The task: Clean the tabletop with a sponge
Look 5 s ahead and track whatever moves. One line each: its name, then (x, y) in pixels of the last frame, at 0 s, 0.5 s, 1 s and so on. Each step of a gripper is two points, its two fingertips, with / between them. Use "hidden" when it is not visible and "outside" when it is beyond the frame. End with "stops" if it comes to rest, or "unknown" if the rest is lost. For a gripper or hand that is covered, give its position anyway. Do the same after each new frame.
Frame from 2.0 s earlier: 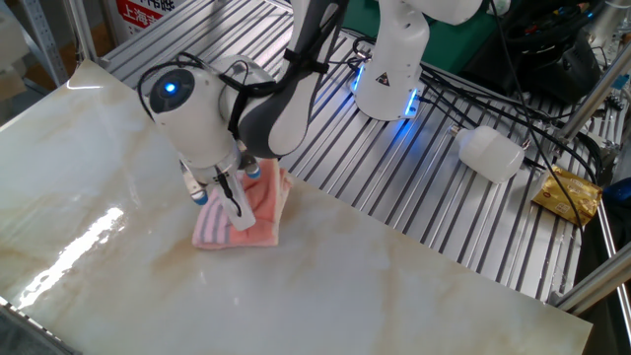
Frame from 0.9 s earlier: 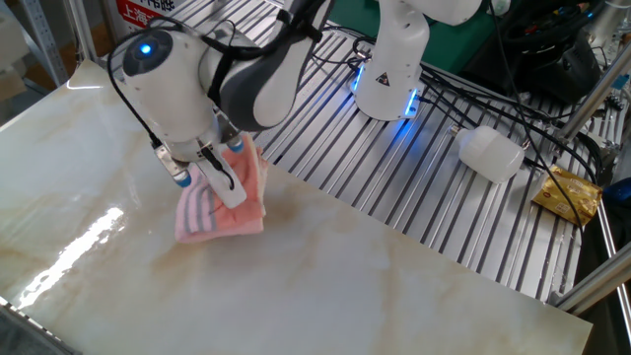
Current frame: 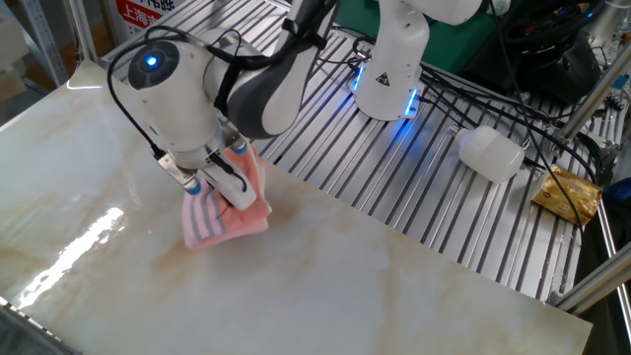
pink striped towel: (226, 195) (237, 206) (249, 216) (265, 230) (275, 239) (283, 243) (296, 248) (302, 243) (294, 240) stops
gripper: (222, 193)/(231, 202) (227, 198)/(237, 206) (253, 213)/(263, 221) (269, 227)/(281, 235) (271, 230)/(283, 236) (288, 240)/(301, 247) (292, 240)/(305, 247) (298, 234)/(309, 243) (289, 233)/(301, 242) stops

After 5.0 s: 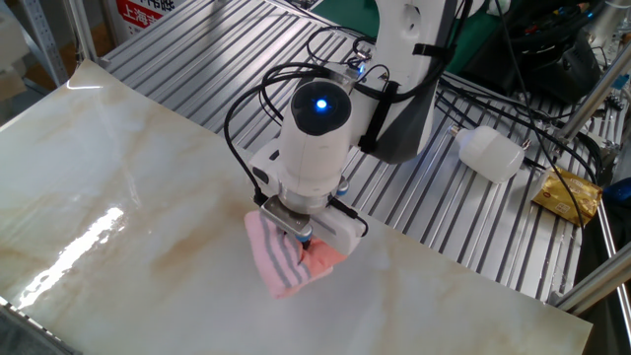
pink striped towel: (295, 245) (295, 245) (295, 245) (295, 261) stops
gripper: (291, 236)/(303, 244) (291, 237)/(303, 245) (291, 237)/(303, 245) (291, 237)/(303, 245) (278, 228)/(316, 254) (291, 219)/(328, 246) (288, 199)/(327, 225) stops

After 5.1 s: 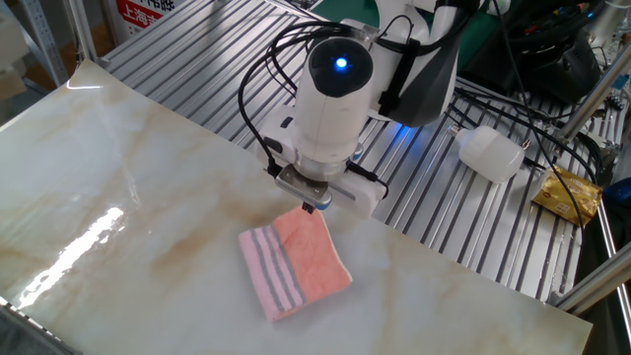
gripper: (304, 206)/(313, 212) (308, 209)/(308, 209) (305, 199)/(305, 199) (307, 189)/(307, 189) (306, 179)/(306, 179) (305, 168)/(305, 168) (307, 165)/(307, 165) (307, 166)/(307, 166) (307, 165)/(307, 165) (306, 149)/(306, 149) (305, 159)/(305, 159)

